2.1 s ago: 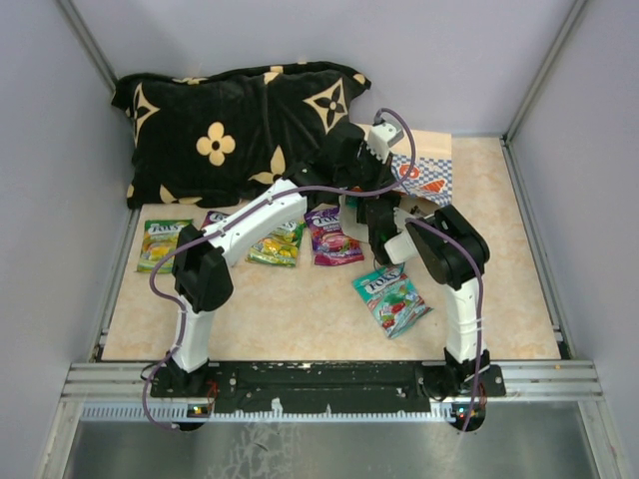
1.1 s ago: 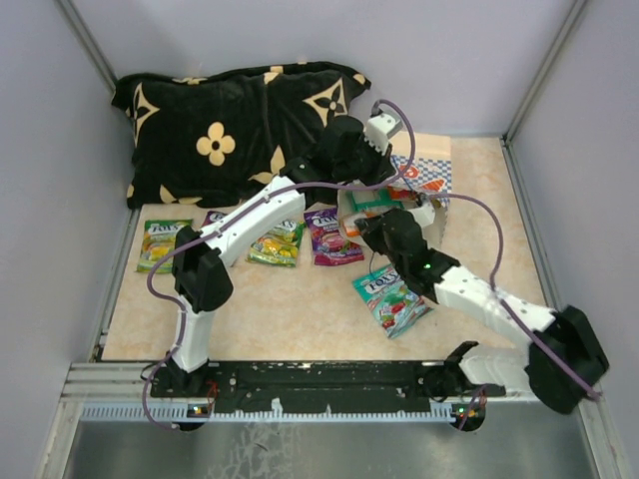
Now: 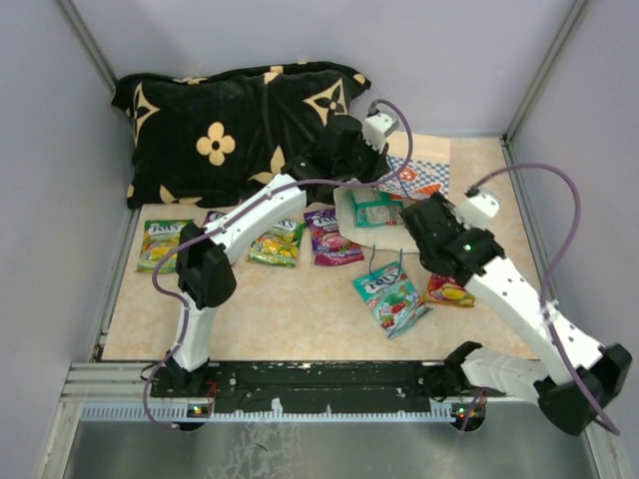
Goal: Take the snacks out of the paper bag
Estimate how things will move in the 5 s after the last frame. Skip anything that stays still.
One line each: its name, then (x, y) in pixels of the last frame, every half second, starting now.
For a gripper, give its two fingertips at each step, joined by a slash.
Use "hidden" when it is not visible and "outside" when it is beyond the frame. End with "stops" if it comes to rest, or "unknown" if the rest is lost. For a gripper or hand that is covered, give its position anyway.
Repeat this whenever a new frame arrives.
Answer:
teal Fox's candy packet: (377, 206) (377, 206) (377, 206) (378, 205) (379, 204) (391, 237) (404, 272) (414, 301) (413, 302) (416, 305) (417, 307)
robot's left gripper: (388, 169)/(388, 169) (382, 166)/(382, 166) (383, 169)/(383, 169) (391, 180)/(391, 180) (391, 183)/(391, 183) (385, 173)/(385, 173) (377, 154)/(377, 154) (377, 154)/(377, 154) (375, 147)/(375, 147) (377, 148)/(377, 148) (372, 162)/(372, 162)
robot's right gripper: (426, 219)/(458, 245) (390, 234)/(416, 247) (365, 227)/(377, 246) (374, 215)/(369, 237) (374, 206)/(370, 216) (366, 214)/(366, 214) (398, 252)/(398, 252) (392, 274)/(421, 289) (370, 233)/(404, 243) (369, 237)/(385, 258) (368, 197)/(364, 216)

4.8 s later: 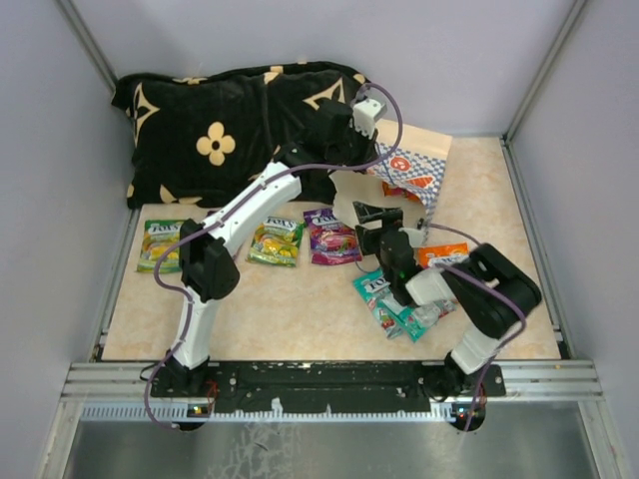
checkered paper bag: (393, 178) (397, 178) (401, 173) (399, 168) (401, 163) (400, 173) stops
orange Fox's candy packet: (403, 185) (407, 183) (411, 177) hidden hidden (410, 175) (410, 175) hidden (417, 175) (411, 179) (398, 187)
robot's left gripper: (377, 158)/(377, 158) (376, 168)/(376, 168) (398, 166)/(398, 166) (406, 174)/(406, 174) (406, 171)/(406, 171) (404, 171)/(404, 171) (403, 168)/(403, 168) (400, 169)/(400, 169) stops
robot's right gripper: (357, 202)/(359, 224) (390, 196)/(380, 214) (401, 182)/(398, 202) (388, 187)/(387, 205) (397, 188)/(397, 188) (387, 190)/(387, 190) (383, 191)/(384, 201) (369, 195)/(368, 207) (391, 179)/(386, 200) (394, 181)/(393, 186) (381, 193)/(381, 193)

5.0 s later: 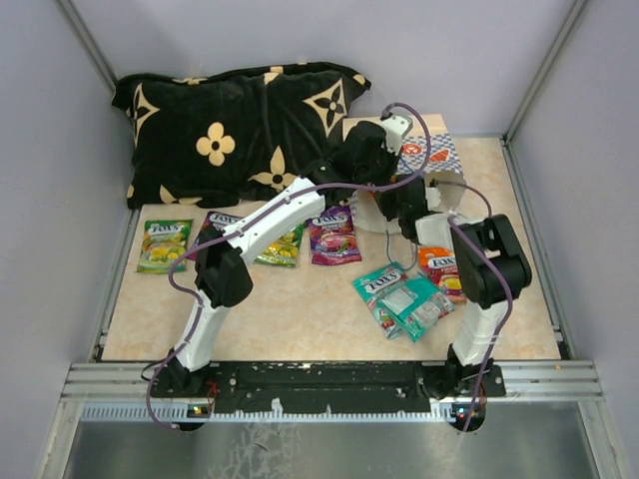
checkered paper bag: (403, 173) (397, 174) (396, 172) (395, 168) (379, 170) (378, 168) (384, 170) (392, 169) (405, 164) (412, 148) (389, 141)
orange Fox's candy packet: (397, 188) (369, 222) (393, 282) (394, 275) (393, 266) stops
robot's left gripper: (395, 169)/(395, 169) (386, 162)/(386, 162) (387, 139)/(387, 139) (392, 95)/(392, 95) (389, 78)/(389, 78) (390, 79)/(390, 79) (390, 84)/(390, 84) (389, 84)/(389, 84) (369, 77)/(402, 99) (281, 78)/(320, 94) (281, 121)/(316, 133)
robot's right gripper: (375, 195)/(375, 195) (384, 223)/(384, 223) (412, 283)/(412, 283) (407, 286)/(429, 295) (393, 228)/(421, 232) (386, 191)/(419, 179) (402, 164)/(432, 154) (410, 134)/(419, 132) (425, 129)/(426, 129) (446, 124)/(446, 124) (419, 118)/(419, 118)

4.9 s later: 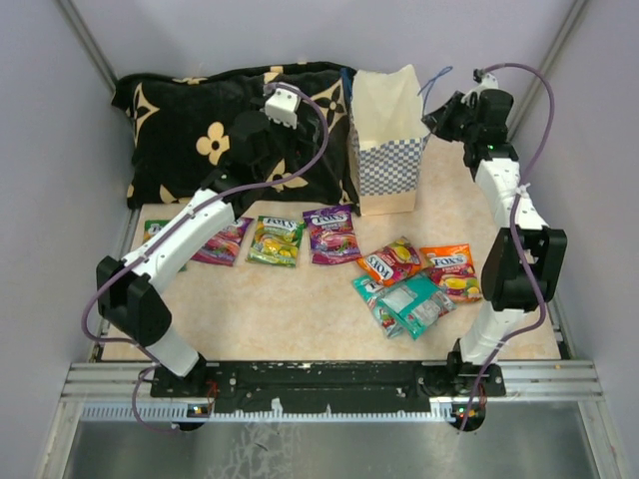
orange Fox's candy packet: (390, 262) (390, 262) (390, 262) (389, 260) (391, 253) (438, 223) (471, 203) (455, 229) (459, 225) (465, 201) (467, 172)
robot's left gripper: (281, 119)/(316, 131) (281, 137)/(315, 147) (284, 186)/(313, 193) (338, 237)/(361, 243) (336, 253)/(359, 259) (311, 199)/(336, 203) (308, 205)/(333, 209) (313, 215)/(337, 221) (315, 223)/(338, 231) (311, 227)/(335, 234) (305, 235)/(330, 241)
robot's right gripper: (422, 118)/(422, 118) (409, 116)/(435, 125) (432, 186)/(461, 199) (404, 253)/(424, 264) (409, 240)/(412, 242) (461, 214)/(462, 215) (496, 196)/(497, 197) (464, 178)/(483, 208) (467, 241)/(467, 250) (464, 201)/(467, 216) (462, 168)/(476, 181)

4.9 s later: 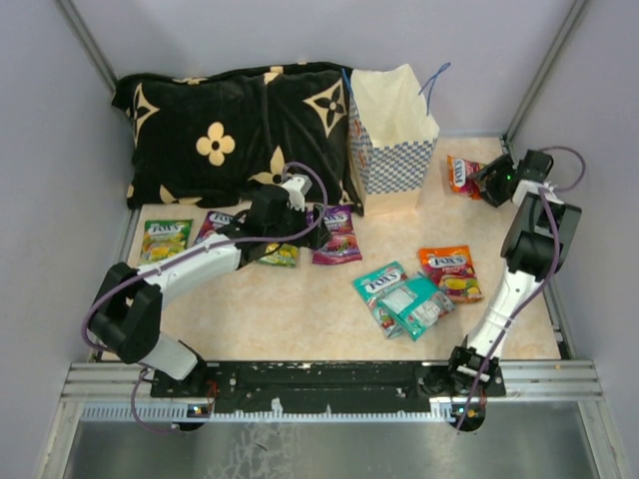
orange Fox's candy packet: (450, 273) (450, 273) (450, 273) (450, 273) (449, 273) (465, 263) (464, 233) (450, 214) (444, 212) (453, 212) (462, 212)
orange Fox's candy packet: (470, 177) (459, 161) stops
robot's left gripper: (307, 230)/(331, 236) (304, 235)/(328, 241) (304, 228)/(329, 234) (302, 251)/(327, 257) (303, 265)/(325, 272) (302, 267)/(324, 274) (303, 273)/(326, 279) (305, 272)/(328, 279) stops
robot's right gripper: (467, 179)/(477, 194) (452, 164)/(468, 176) (457, 152)/(481, 171) (451, 217)/(467, 249) (451, 265)/(460, 298) (459, 267)/(471, 296) (478, 239)/(507, 255) (424, 187)/(454, 190) (440, 203)/(461, 213) (443, 214)/(450, 217) (470, 212)/(483, 215)

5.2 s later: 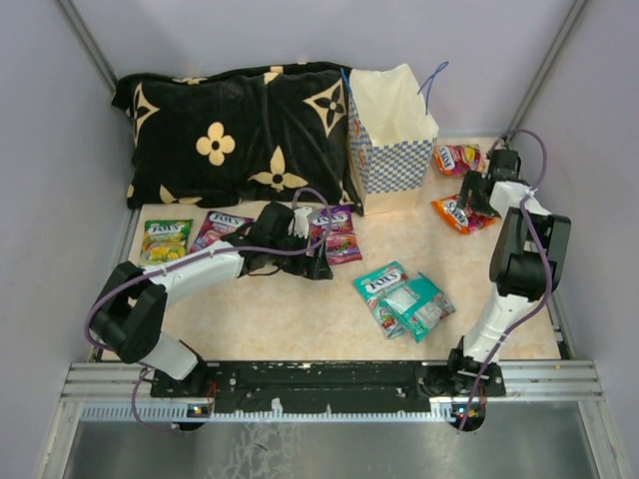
orange Fox's candy packet: (464, 213) (464, 213) (467, 212) (472, 210) (478, 205) stops
robot's left gripper: (309, 270)/(332, 277) (312, 266)/(335, 274) (312, 267)/(335, 274) (311, 266)/(335, 275) (309, 263)/(333, 271) (309, 259)/(333, 268) (308, 200)/(331, 210) (295, 209)/(318, 214) (288, 240)/(308, 244) (266, 237)/(288, 245) (284, 279)/(309, 287)
robot's right gripper: (461, 207)/(487, 213) (456, 193)/(486, 195) (449, 207)/(478, 209) (458, 202)/(487, 210) (462, 194)/(490, 208) (458, 185)/(485, 203) (463, 153)/(486, 174) (448, 153)/(472, 174) (431, 194)/(455, 215) (432, 203)/(456, 217) (428, 253)/(458, 271)

